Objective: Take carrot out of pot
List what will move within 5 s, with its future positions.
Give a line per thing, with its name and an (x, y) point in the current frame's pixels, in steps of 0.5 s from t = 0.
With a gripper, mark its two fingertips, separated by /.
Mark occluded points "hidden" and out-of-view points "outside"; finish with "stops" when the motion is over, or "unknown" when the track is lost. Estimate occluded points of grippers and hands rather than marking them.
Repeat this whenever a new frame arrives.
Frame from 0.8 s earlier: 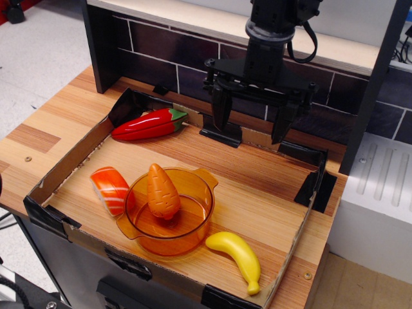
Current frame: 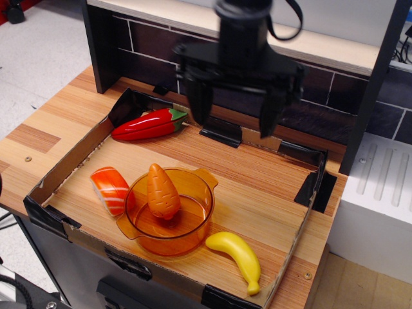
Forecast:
orange toy carrot: (163, 193) (163, 193) (163, 193) (163, 193) (162, 193) (164, 193) (167, 193) (170, 191) (201, 149) (239, 131) (253, 159)
black robot gripper: (200, 124)/(265, 137) (152, 174)/(221, 177) (140, 194)/(205, 188) (133, 207)/(193, 197) (136, 218)/(194, 208) (141, 223)/(197, 211) (148, 223)/(195, 214) (153, 222)/(193, 215) (185, 179)/(226, 170) (223, 158)/(261, 148) (239, 181)/(274, 176)

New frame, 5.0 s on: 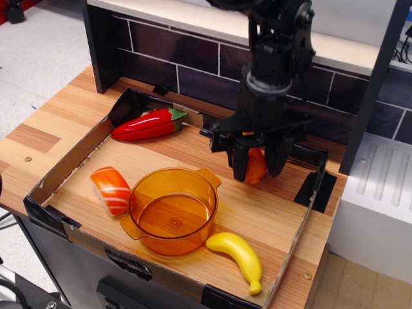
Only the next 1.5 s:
orange toy carrot: (253, 159) (241, 158) (232, 156) (235, 157)
black robot gripper: (239, 181)/(274, 176) (239, 188)/(287, 183) (241, 180)/(293, 171) (256, 129)/(318, 116)

